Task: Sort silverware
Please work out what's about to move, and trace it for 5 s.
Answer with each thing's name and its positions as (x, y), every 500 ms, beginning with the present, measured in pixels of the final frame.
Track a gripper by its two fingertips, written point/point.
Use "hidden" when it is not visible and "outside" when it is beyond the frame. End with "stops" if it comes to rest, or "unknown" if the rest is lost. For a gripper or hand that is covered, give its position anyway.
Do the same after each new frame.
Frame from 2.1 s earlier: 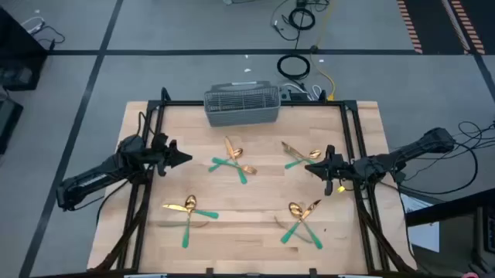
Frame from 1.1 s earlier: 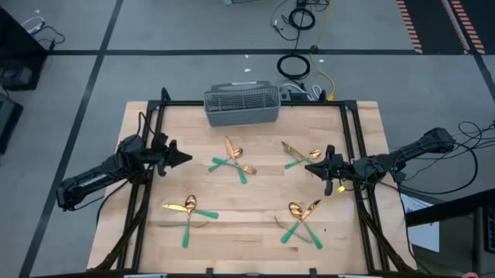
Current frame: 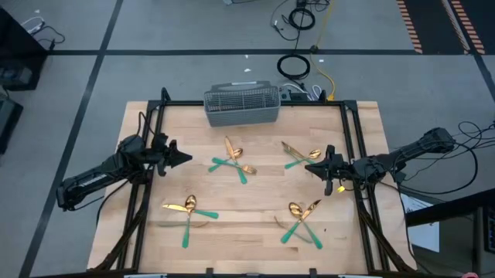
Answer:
robot's left gripper: (192, 158)/(192, 159) (192, 158)/(192, 159) (192, 158)/(192, 159) (192, 159)/(192, 159) (192, 158)/(192, 158) (185, 140)/(185, 140) (160, 128)/(160, 129) (146, 115)/(146, 115) (182, 105)/(182, 105) (203, 124)/(203, 124) (192, 135)/(192, 135)
robot's right gripper: (304, 167)/(304, 167) (304, 167)/(304, 167) (304, 167)/(304, 167) (305, 163)/(305, 163) (306, 161)/(306, 161) (306, 161)/(306, 161) (310, 155)/(310, 155) (330, 142)/(330, 142) (333, 142)/(333, 139) (304, 167)/(305, 158) (298, 167)/(304, 159)

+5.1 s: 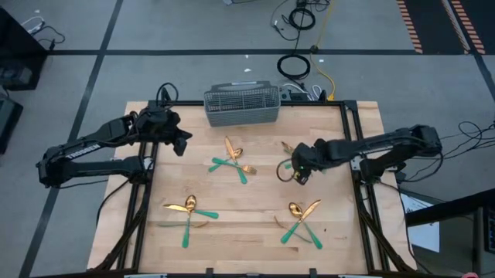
robot's right gripper: (298, 167)/(304, 159) (300, 168)/(306, 158) (305, 168)/(308, 162) (310, 159)/(310, 159) (300, 94)/(300, 94) (287, 73)/(287, 73) (268, 82)/(268, 82) (274, 85)/(274, 85) (269, 88)/(268, 87) (270, 76)/(267, 72) (306, 117)/(309, 112)

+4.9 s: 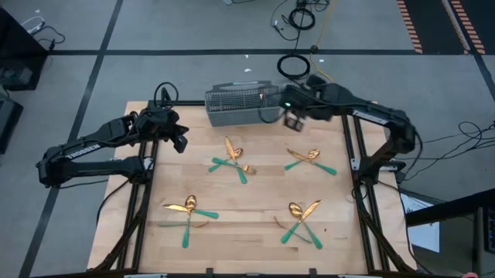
robot's right gripper: (298, 106)/(301, 101) (313, 149)/(316, 140) (309, 152)/(318, 145) (312, 161)/(321, 154) (312, 160)/(316, 156) (311, 152)/(311, 152) (314, 105)/(314, 105) (288, 63)/(288, 63) (258, 75)/(258, 75) (254, 79)/(254, 79) (257, 80)/(253, 75)

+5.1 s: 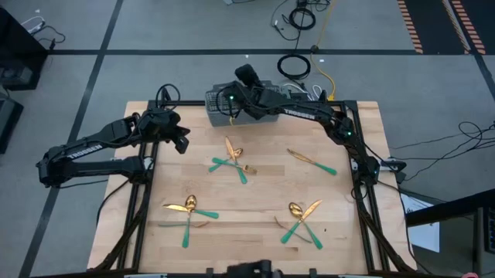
gold knife with green handle: (312, 161) (312, 161) (312, 161) (312, 161) (312, 161) (311, 162) (304, 158) (284, 137) (255, 105) (224, 84) (212, 85)
robot's right gripper: (257, 76)/(255, 71) (293, 110)/(297, 104) (319, 157)/(323, 151) (311, 166)/(318, 157) (314, 168)/(320, 158) (316, 166)/(317, 166) (308, 162)/(308, 162) (281, 150)/(281, 150) (255, 108)/(255, 108) (216, 81)/(216, 81) (212, 88)/(212, 88)

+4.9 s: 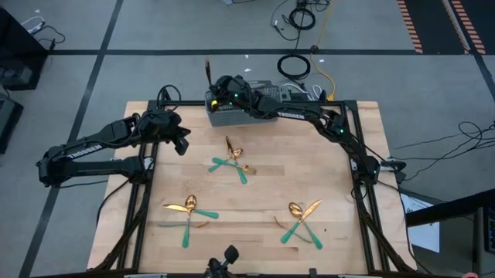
gold knife with green handle: (212, 85) (208, 89) (205, 96) (213, 98) stops
robot's right gripper: (211, 86)/(211, 86) (211, 92)/(212, 91) (209, 92)/(211, 90) (236, 102)/(238, 99) (243, 161)/(242, 153) (243, 171)/(242, 162) (244, 172)/(244, 163) (246, 165)/(246, 164) (249, 165)/(249, 165) (254, 151)/(254, 151) (264, 141)/(264, 141)

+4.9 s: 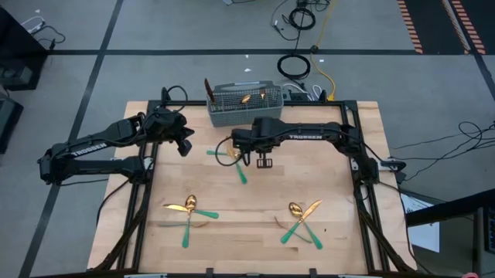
gold fork with green handle: hidden hidden (291, 154) (290, 154) (289, 154) (294, 134) (284, 80) (278, 82) (272, 88) hidden hidden
robot's right gripper: (263, 144)/(263, 144) (274, 118)/(274, 118) (290, 139)/(291, 133) (292, 159)/(296, 150) (295, 158)/(295, 157) (299, 134)/(299, 134) (290, 76)/(290, 76) (281, 80)/(281, 80) (277, 89)/(277, 89) (278, 91)/(274, 87) (279, 86)/(275, 80)

